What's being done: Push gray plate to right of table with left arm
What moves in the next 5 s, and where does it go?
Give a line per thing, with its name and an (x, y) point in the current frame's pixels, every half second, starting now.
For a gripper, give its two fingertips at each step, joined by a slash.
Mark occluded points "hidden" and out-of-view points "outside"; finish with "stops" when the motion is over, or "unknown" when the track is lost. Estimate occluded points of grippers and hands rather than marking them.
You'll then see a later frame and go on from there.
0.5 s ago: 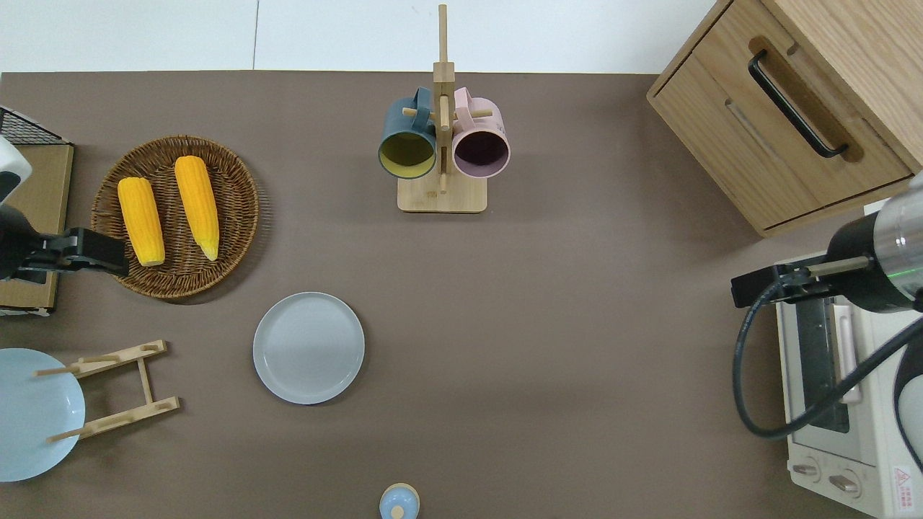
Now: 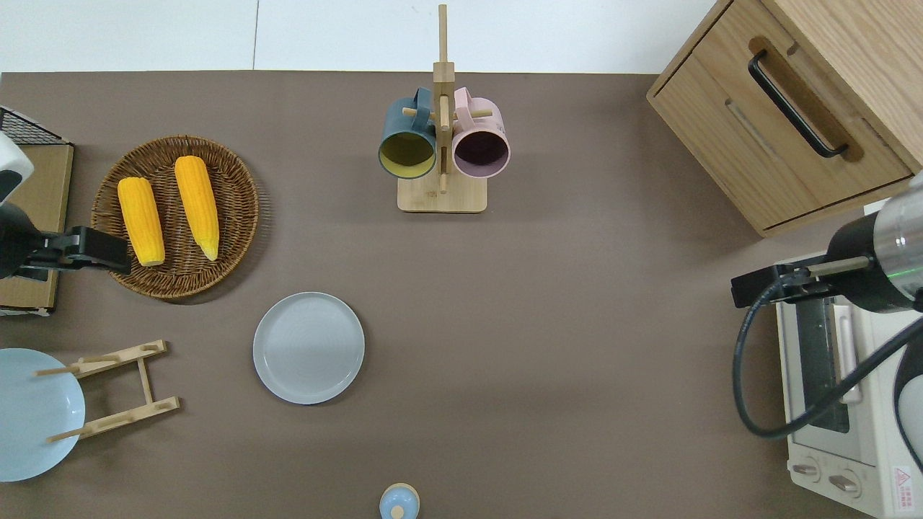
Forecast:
gray plate: (309, 347) (309, 347) (309, 347) (309, 347) (309, 347) (309, 347) (309, 347) (328, 345) (369, 338) (423, 339) (486, 345)
robot's left gripper: (126, 268)/(48, 275) (132, 275)/(56, 283) (168, 291)/(100, 299) (234, 327)/(176, 332) (268, 355)/(216, 360) (273, 359)/(226, 364) (269, 356)/(257, 358) (264, 356)/(262, 357) (306, 350)/(304, 351) (388, 345)/(386, 346) (455, 353)/(452, 353)

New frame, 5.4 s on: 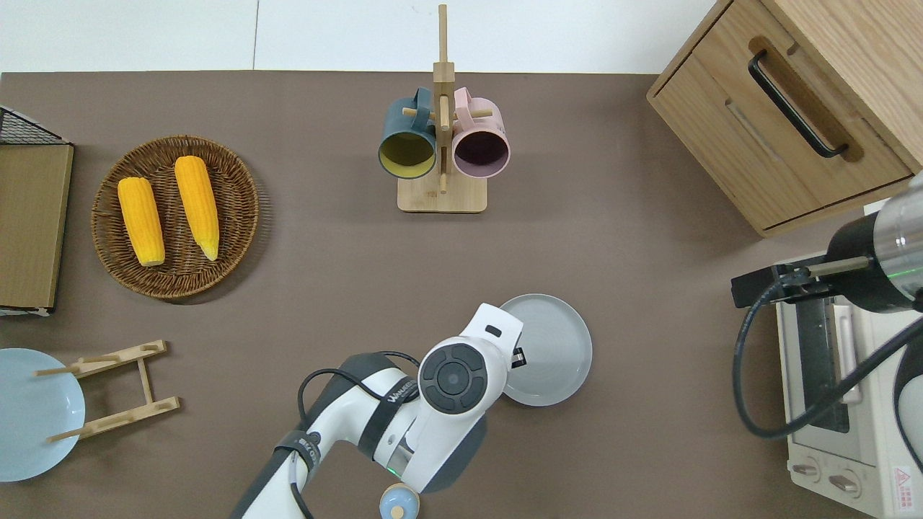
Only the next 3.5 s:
gray plate: (537, 349) (568, 356) (578, 359) stops
robot's left gripper: (492, 366)/(490, 367) (531, 377)/(528, 378) (535, 376)/(527, 378) (551, 363)/(505, 379) (497, 349)/(444, 361) (383, 320)/(322, 331) (273, 296)/(204, 304) (205, 279)/(128, 285)

